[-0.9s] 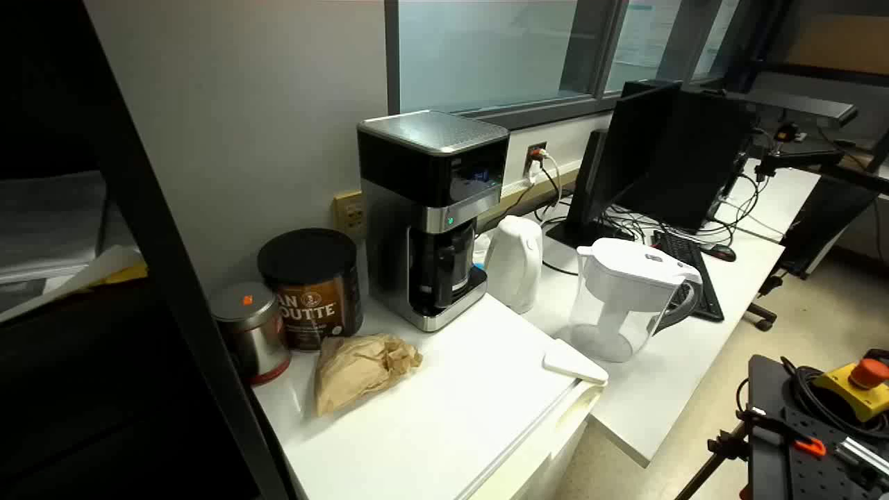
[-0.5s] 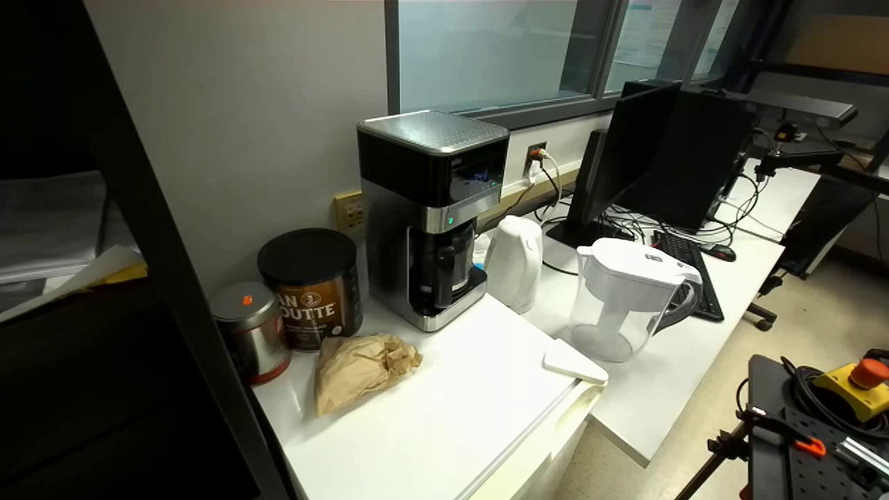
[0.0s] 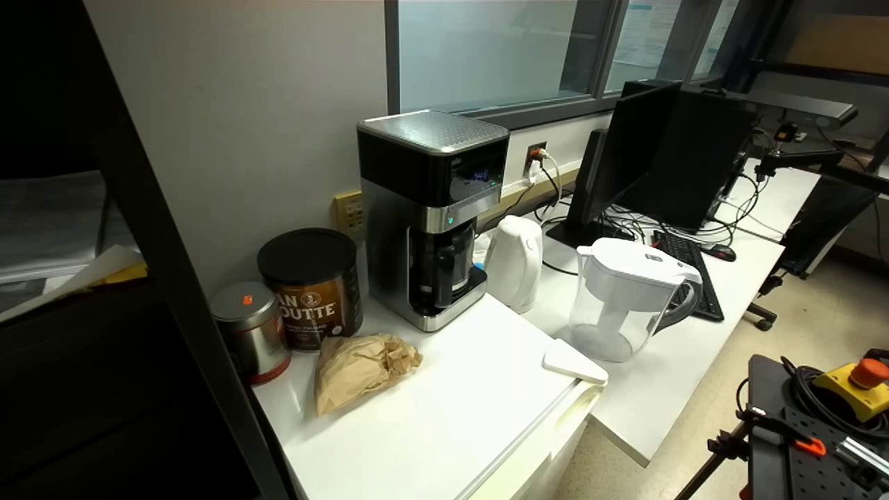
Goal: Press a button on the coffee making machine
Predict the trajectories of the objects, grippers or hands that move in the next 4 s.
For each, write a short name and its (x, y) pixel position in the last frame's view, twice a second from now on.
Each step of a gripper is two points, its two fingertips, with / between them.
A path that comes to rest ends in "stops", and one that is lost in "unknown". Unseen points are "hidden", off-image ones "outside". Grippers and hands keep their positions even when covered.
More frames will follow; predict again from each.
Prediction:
black robot gripper: outside (760, 246)/(776, 255) (677, 221)/(689, 228) (605, 199)/(613, 204) (546, 184)/(553, 191) (509, 178)/(515, 185) (484, 176)/(490, 180) (490, 177)/(495, 182) (534, 191)/(539, 196)

